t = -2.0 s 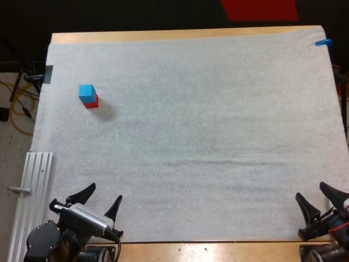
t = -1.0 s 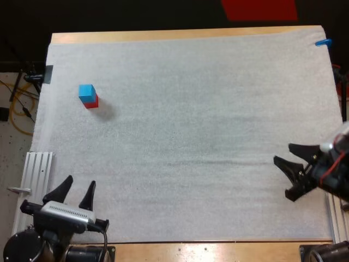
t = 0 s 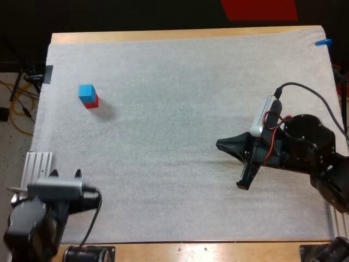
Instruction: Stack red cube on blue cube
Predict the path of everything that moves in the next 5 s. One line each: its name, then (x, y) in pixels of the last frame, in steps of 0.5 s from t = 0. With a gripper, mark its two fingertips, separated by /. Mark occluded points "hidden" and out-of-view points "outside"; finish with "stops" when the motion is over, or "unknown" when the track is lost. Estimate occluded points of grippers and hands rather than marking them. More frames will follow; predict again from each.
blue cube: (87, 94) (87, 94) (87, 94) (87, 94) (87, 94) (87, 94) (90, 93) (117, 98) (150, 106) (180, 142) (183, 147)
red cube: (91, 100) (91, 100) (91, 100) (91, 100) (91, 100) (91, 100) (92, 99) (118, 104) (150, 110) (160, 117) (161, 118)
robot's left gripper: (57, 174)/(79, 171) (43, 128)/(63, 123) (37, 92)/(55, 88) (48, 85)/(49, 85) (67, 84)/(67, 84) (75, 89)/(75, 89) (83, 92)/(83, 92) (111, 91)/(111, 91) (147, 96)/(147, 96) (159, 108)/(159, 108) (147, 85)/(147, 85)

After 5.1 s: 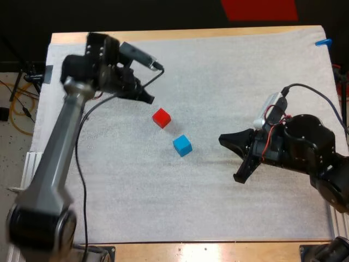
red cube: (161, 118) (161, 118) (161, 118) (161, 118) (161, 118) hidden (161, 118) (161, 118) (162, 114) (167, 96) (172, 95)
robot's left gripper: (143, 86)/(143, 86) (121, 130)/(121, 130) (105, 182)/(105, 182) (107, 205)/(110, 207) (98, 198)/(119, 213) stops
robot's right gripper: (221, 138)/(221, 138) (221, 138)/(221, 138) (223, 136)/(223, 136) (217, 145)/(229, 121) (190, 122)/(201, 100) (158, 116)/(168, 96) (153, 119)/(161, 100) (156, 127)/(164, 110) (157, 124)/(164, 111) (153, 97)/(161, 82) (178, 107)/(189, 92)

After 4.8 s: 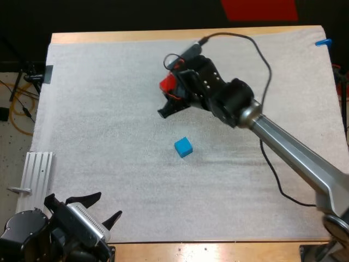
red cube: (170, 85) (177, 111) (184, 136) hidden hidden hidden (183, 142) stops
robot's left gripper: (98, 198)/(119, 213) (98, 198)/(119, 213) (98, 198)/(119, 213) (98, 198)/(119, 213) (98, 198)/(119, 213) (98, 198)/(119, 213) (98, 198)/(119, 213) (100, 179)/(120, 194) (105, 109)/(127, 119) (70, 101)/(93, 104) (76, 125)/(101, 133)
robot's right gripper: (166, 95)/(176, 80) (180, 126)/(191, 113) (178, 146)/(189, 134) (178, 151)/(188, 140) (178, 149)/(188, 138) (178, 147)/(188, 136) (176, 149)/(188, 135) (181, 125)/(195, 109) (252, 77)/(272, 66) (332, 72)/outside (339, 112)/outside

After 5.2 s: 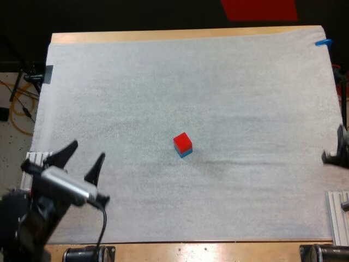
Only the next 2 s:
robot's left gripper: (77, 147)/(103, 157) (83, 191)/(107, 200) (73, 206)/(97, 208) (76, 194)/(100, 195) (76, 194)/(100, 195)
robot's right gripper: (341, 131)/outside (330, 173)/outside (320, 184)/(347, 176) (316, 186)/(341, 179) (317, 186)/(343, 179)

